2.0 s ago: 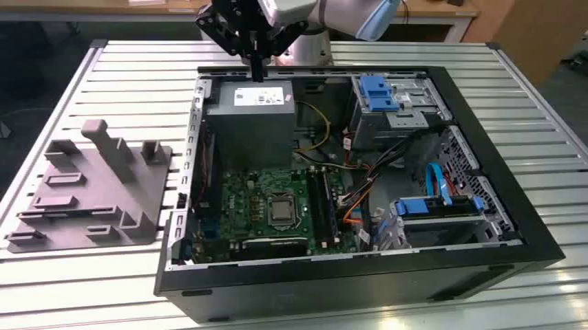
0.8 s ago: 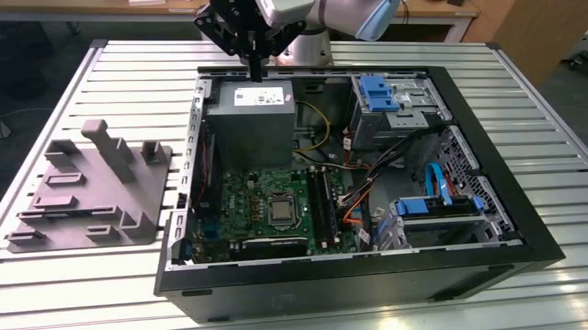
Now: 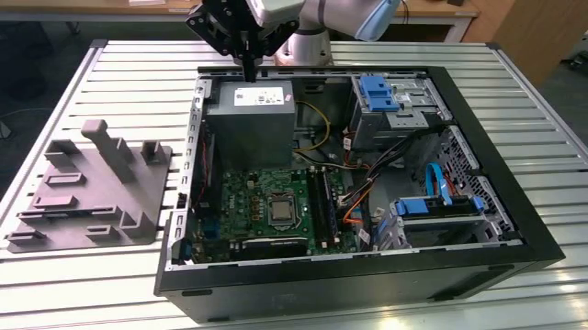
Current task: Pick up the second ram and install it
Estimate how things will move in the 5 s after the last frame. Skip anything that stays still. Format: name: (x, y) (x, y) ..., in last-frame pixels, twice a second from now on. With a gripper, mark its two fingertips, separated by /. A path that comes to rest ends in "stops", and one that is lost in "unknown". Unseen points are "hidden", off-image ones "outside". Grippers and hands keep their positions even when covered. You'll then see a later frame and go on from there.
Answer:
gripper: (254, 83)/(253, 83) (249, 83)/(249, 83) (245, 83)/(244, 83) (240, 83)/(239, 83) (235, 83)/(235, 83) (231, 83)/(230, 83) (226, 83)/(226, 83) (221, 83)/(221, 83) (216, 83)/(215, 83) (211, 83)/(211, 83) (206, 83)/(206, 83)

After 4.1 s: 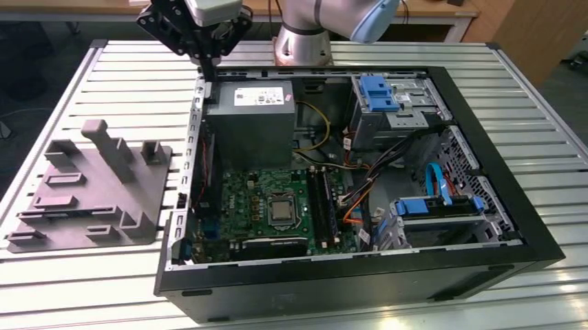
gripper: (215, 83)/(214, 83) (210, 83)/(210, 83) (205, 83)/(205, 83) (200, 83)/(199, 83) (195, 83)/(194, 83) (189, 83)/(189, 83) (185, 83)/(184, 83) (180, 83)/(180, 83) (175, 84)/(174, 84) (169, 84)/(168, 84) (164, 84)/(164, 84)

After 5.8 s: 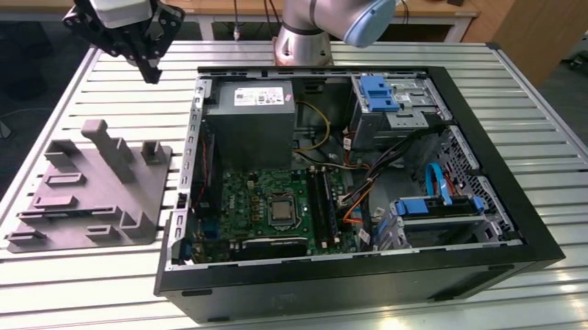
gripper: (157, 85)/(157, 85) (154, 86)/(153, 86) (150, 86)/(150, 86) (147, 87)/(147, 87) (144, 88)/(143, 88) (140, 88)/(139, 88) (136, 89)/(136, 89) (132, 90)/(132, 90) (129, 90)/(128, 90) (125, 91)/(124, 91) (121, 91)/(120, 91)

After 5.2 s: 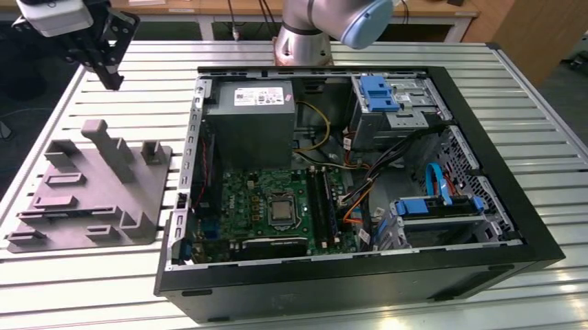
gripper: (119, 92)/(119, 92) (115, 92)/(114, 92) (110, 93)/(110, 93) (106, 93)/(106, 93) (102, 94)/(102, 94) (98, 94)/(97, 94) (93, 95)/(92, 95) (87, 96)/(87, 96) (81, 96)/(81, 96) (76, 98)/(75, 98) (71, 99)/(70, 99)

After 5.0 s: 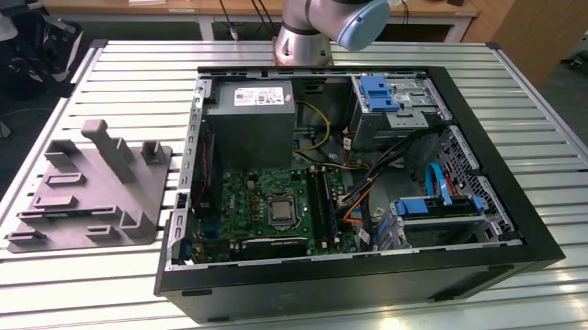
gripper: (71, 99)/(70, 99) (67, 101)/(66, 101) (62, 104)/(62, 104) (58, 106)/(58, 106) (53, 109)/(53, 109) (49, 112)/(49, 112) (45, 115)/(44, 115) (41, 119)/(41, 119) (38, 123)/(38, 123) (36, 129)/(36, 129) (34, 135)/(34, 135)

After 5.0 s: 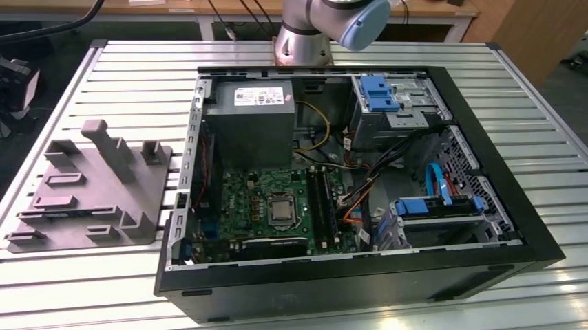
gripper: (34, 135)/(34, 135) (32, 141)/(32, 141) (30, 146)/(30, 146) (30, 152)/(29, 152) (29, 156)/(29, 156) (29, 161)/(29, 161) (29, 165)/(29, 165) (28, 169)/(28, 169) (29, 172)/(29, 172) stops

